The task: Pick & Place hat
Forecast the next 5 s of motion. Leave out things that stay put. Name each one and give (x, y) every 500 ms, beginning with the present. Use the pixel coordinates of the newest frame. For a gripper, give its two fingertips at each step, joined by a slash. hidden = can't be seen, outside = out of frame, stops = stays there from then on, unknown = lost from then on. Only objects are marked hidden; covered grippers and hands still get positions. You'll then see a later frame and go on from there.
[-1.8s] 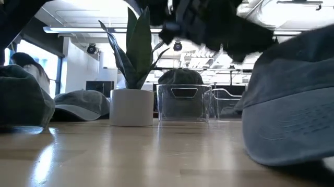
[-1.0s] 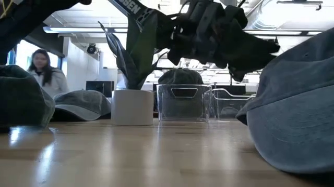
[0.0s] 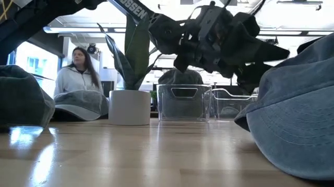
blue-gray baseball cap: (304, 105) (305, 106) (301, 104) (293, 96) (282, 81) (274, 63) (281, 62) (268, 67) (243, 72) (230, 73) (237, 69)
robot's left gripper: (292, 69)/(284, 47) (309, 65)/(296, 34) (303, 69)/(288, 34) (299, 52)/(270, 14) (279, 36)/(247, 3) (297, 2)/outside outside outside outside (223, 7)/(222, 5) (233, 48)/(227, 24)
robot's right gripper: outside outside outside outside outside (321, 20)/(321, 20) (333, 20)/(333, 21) (315, 21)/(302, 25) (270, 10)/(250, 18) (247, 42)/(246, 43) (245, 41)/(245, 41)

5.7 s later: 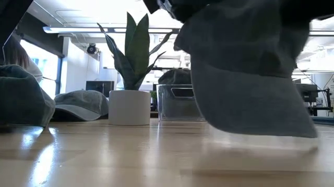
blue-gray baseball cap: (246, 64) (262, 64) (257, 62) (245, 60) (245, 61) (244, 61) (243, 60) (255, 55) (245, 60) (236, 78) (236, 86)
robot's left gripper: (225, 18)/outside outside outside outside outside (228, 6)/(228, 5) (211, 15)/(205, 6) (185, 27)/(179, 19) (192, 21)/(191, 18) (182, 26)/(180, 22) (178, 26)/(174, 21)
robot's right gripper: (280, 21)/(279, 21) (324, 6)/(319, 8) outside/(325, 27) outside (293, 2)/(262, 19) (268, 2)/(254, 13) (266, 1)/(264, 3) (255, 21)/(255, 21) (235, 37)/(235, 36) (234, 66)/(234, 66) (241, 70)/(239, 70)

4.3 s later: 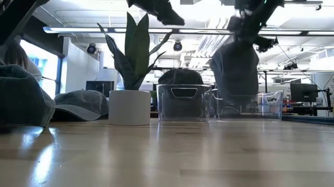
blue-gray baseball cap: (236, 73) (235, 86) (238, 85) (240, 85) (241, 85) (236, 92) (235, 97) stops
robot's left gripper: (185, 24)/(184, 21) (181, 22)/(178, 17) (178, 35)/(177, 30) (177, 38)/(176, 34) (176, 39)/(175, 34) (175, 40)/(174, 36) (177, 48)/(176, 44) (175, 34)/(176, 32) (169, 41)/(169, 39) (166, 47)/(165, 46) (166, 47)/(165, 46)
robot's right gripper: (231, 57)/(231, 57) (236, 68)/(235, 68) (243, 69)/(241, 70) (251, 64)/(250, 65) (245, 69)/(244, 70) (238, 70)/(237, 69) (233, 67)/(233, 64) (233, 67)/(235, 66) (233, 71)/(233, 71) (244, 81)/(240, 80) (241, 80)/(239, 81)

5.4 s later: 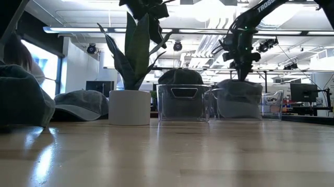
robot's left gripper: (166, 47)/(165, 46) (166, 47)/(165, 46) (166, 47)/(165, 46) (166, 47)/(165, 46) (166, 47)/(165, 46) (168, 46)/(168, 45) (169, 42)/(172, 41) outside (117, 9)/(114, 8) outside (54, 36)/(51, 32)
robot's right gripper: (243, 81)/(243, 81) (240, 74)/(239, 74) (237, 73)/(235, 73) (242, 73)/(240, 73) (241, 77)/(238, 76) (235, 66)/(232, 64) (214, 49)/(214, 51) (207, 46)/(206, 49) (224, 47)/(222, 48) (237, 34)/(235, 36) (224, 65)/(223, 66)

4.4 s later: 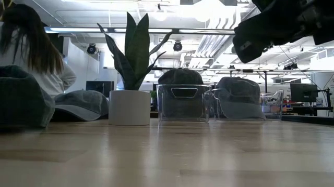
dark green baseball cap: (20, 98) (20, 98) (20, 98) (20, 98) (20, 98) (20, 98) (27, 91) (144, 52) (177, 50) (190, 39) (212, 41)
robot's left gripper: outside (56, 26)/(52, 20) (39, 44)/(41, 36) outside (0, 52)/outside (9, 73)/outside (19, 87)/(18, 88) outside outside outside outside
robot's right gripper: (239, 30)/(236, 33) (229, 61)/(229, 61) (202, 37)/(202, 37) outside outside outside outside outside outside outside outside

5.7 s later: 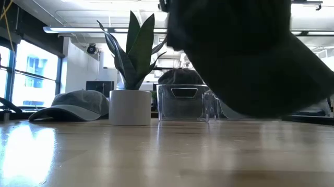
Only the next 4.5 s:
dark green baseball cap: (245, 50) (231, 32) (251, 12) (278, 6) (269, 2) hidden hidden hidden hidden hidden

